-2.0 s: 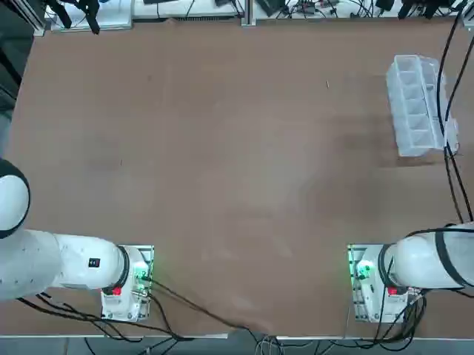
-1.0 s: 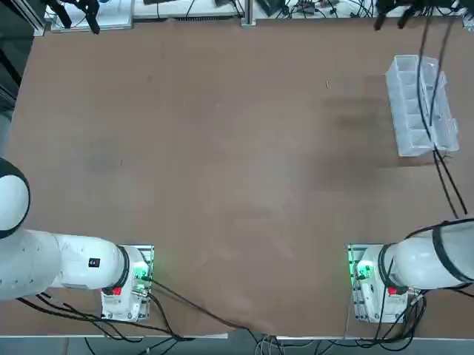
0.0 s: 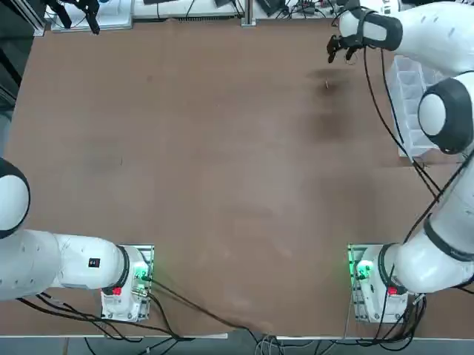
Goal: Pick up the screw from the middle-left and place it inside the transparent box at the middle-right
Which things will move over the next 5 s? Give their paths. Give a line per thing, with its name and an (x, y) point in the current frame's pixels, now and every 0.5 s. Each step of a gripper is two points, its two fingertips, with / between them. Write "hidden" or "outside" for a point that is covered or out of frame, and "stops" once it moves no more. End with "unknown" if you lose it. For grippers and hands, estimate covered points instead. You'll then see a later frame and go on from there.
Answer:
right gripper: (330, 63)/(347, 60) (326, 70)/(342, 67) (322, 78)/(337, 75) (321, 83)/(335, 80) (322, 86)/(335, 83) (322, 86)/(334, 83) (323, 86)/(333, 83) (323, 86)/(332, 84) stops

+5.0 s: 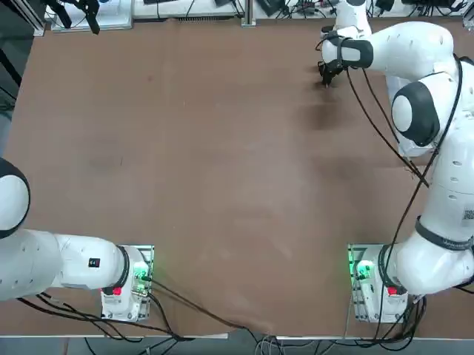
small metal screw: (327, 85) (333, 78) (361, 66) (394, 69) (411, 79) (417, 86) hidden hidden hidden hidden hidden
right gripper: (324, 85)/(328, 84) (331, 78)/(335, 77) (358, 65)/(362, 64) (392, 68)/(396, 67) (409, 78)/(413, 77) (415, 82)/(421, 81) (415, 72)/(426, 68) (415, 61)/(431, 55) (416, 43)/(436, 38) (418, 18)/(441, 17) (412, 21)/(438, 20)

